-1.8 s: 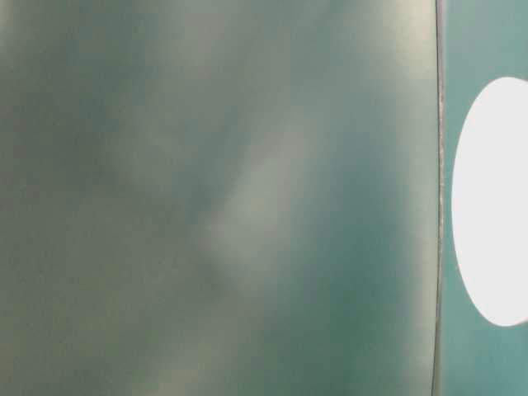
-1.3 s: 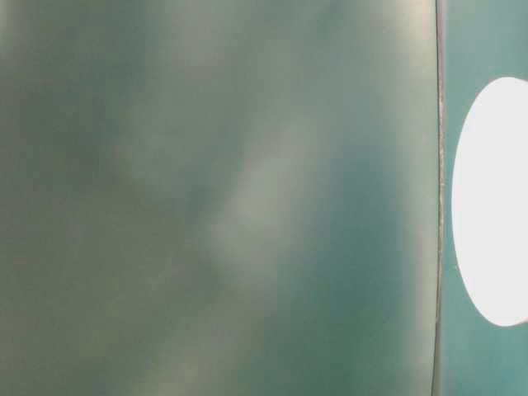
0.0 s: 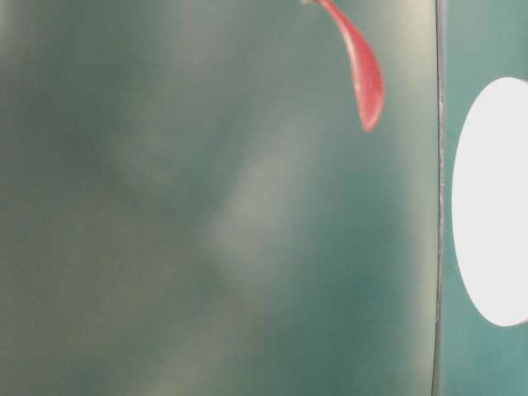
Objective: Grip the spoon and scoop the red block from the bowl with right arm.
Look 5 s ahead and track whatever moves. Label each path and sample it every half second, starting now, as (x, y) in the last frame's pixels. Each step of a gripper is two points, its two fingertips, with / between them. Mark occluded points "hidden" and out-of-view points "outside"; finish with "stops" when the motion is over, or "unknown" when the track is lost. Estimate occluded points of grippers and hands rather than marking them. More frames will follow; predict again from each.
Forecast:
red plastic spoon: (356, 48) (356, 72) (391, 88) (411, 98) (446, 104) (481, 110) (497, 137) (493, 181) (485, 204) (477, 211) (466, 219)
small red-orange block: hidden hidden hidden hidden hidden hidden hidden hidden (524, 278) (517, 283) (503, 286)
black robot gripper: (308, 2)/(318, 0) (312, 39)/(320, 30) (344, 68)/(351, 58) (366, 83)/(372, 74) (410, 94)/(415, 84) (453, 105)/(458, 95) (474, 133)/(478, 123) (465, 172)/(469, 163) (448, 191)/(452, 181) (440, 196)/(445, 186) (426, 203)/(431, 193)

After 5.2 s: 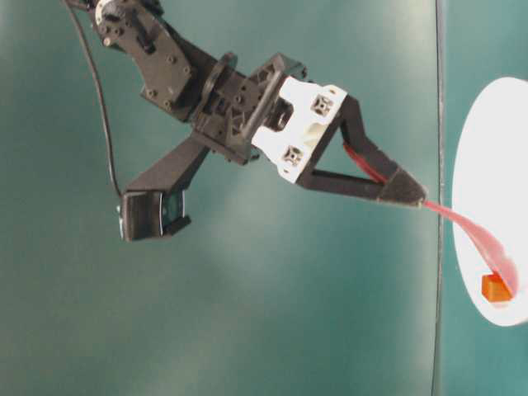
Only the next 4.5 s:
red plastic spoon: (461, 223) (432, 213) (424, 171) (436, 136) (406, 139) (335, 148) (263, 152) (272, 149) (278, 148) (280, 148)
small red-orange block: (497, 288) (454, 284) (434, 241) (440, 207) (404, 211) (331, 222) (259, 226) (271, 221) (279, 219) (282, 219)
black robot gripper: (421, 205)/(426, 196) (395, 187)/(402, 178) (393, 137)/(402, 130) (408, 98)/(419, 92) (380, 99)/(391, 93) (308, 107)/(319, 103) (237, 110)/(250, 107) (242, 106)/(255, 103) (246, 106)/(259, 103) (247, 107)/(260, 103)

